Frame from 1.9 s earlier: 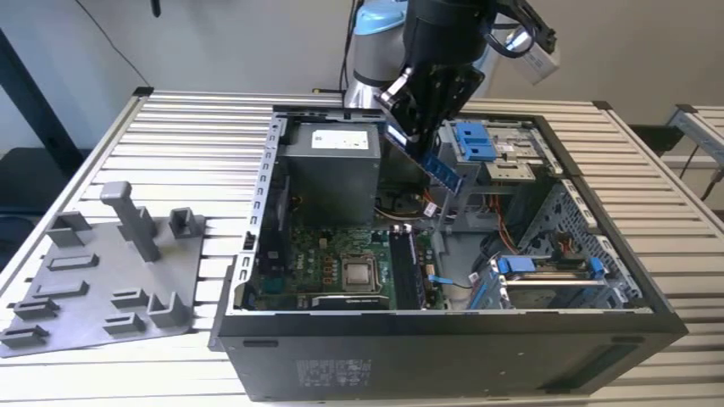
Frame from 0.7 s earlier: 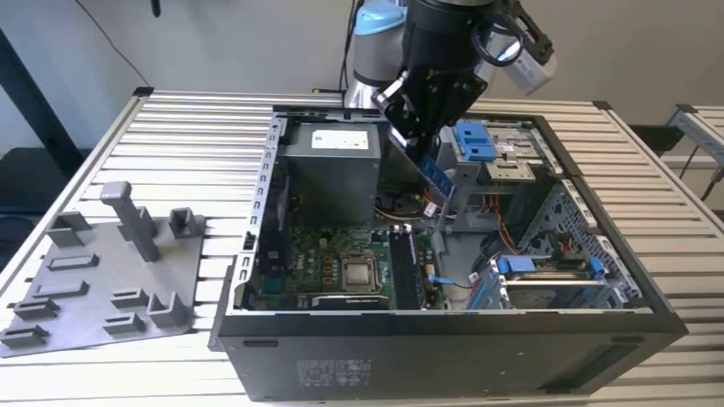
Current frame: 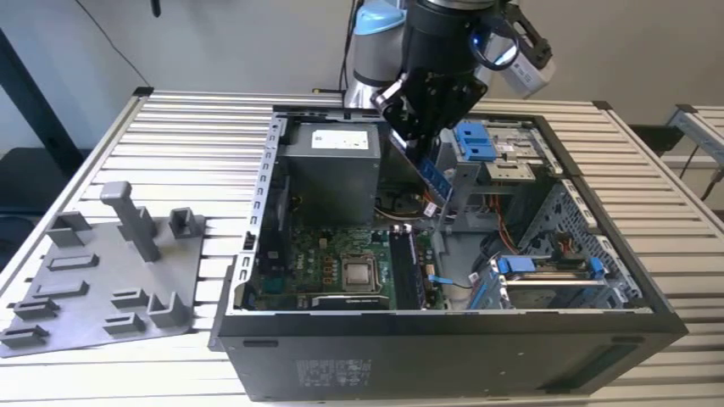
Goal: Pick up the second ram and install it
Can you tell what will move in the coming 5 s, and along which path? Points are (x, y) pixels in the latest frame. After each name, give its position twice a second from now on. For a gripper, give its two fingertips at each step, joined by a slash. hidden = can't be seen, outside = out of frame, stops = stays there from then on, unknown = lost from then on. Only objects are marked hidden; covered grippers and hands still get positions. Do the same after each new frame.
black RAM stick: (420, 165) (420, 167) (420, 169) (419, 171) (419, 172) (419, 174) (419, 175) (419, 176) stops
black robot gripper: (416, 162)/(421, 159) (416, 163)/(421, 161) (416, 165)/(421, 162) (416, 166)/(421, 164) (416, 168)/(421, 165) (416, 169)/(421, 167) (416, 170)/(421, 168) (416, 172)/(421, 169) stops

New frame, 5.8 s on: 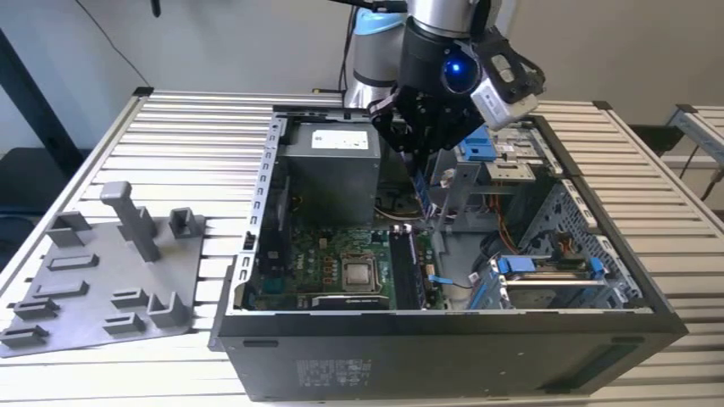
black RAM stick: (417, 184) (417, 185) (417, 186) (416, 186) (416, 190) (416, 194) (415, 199) (415, 205) (415, 212) (414, 219) (413, 226)
black robot gripper: (415, 179)/(420, 177) (415, 179)/(420, 178) (414, 180)/(420, 179) (414, 181)/(420, 180) (414, 184)/(420, 183) (414, 188)/(419, 187) (413, 193)/(419, 192) (413, 199)/(419, 198) (412, 206)/(418, 205) (412, 214)/(417, 213) (411, 220)/(417, 219)

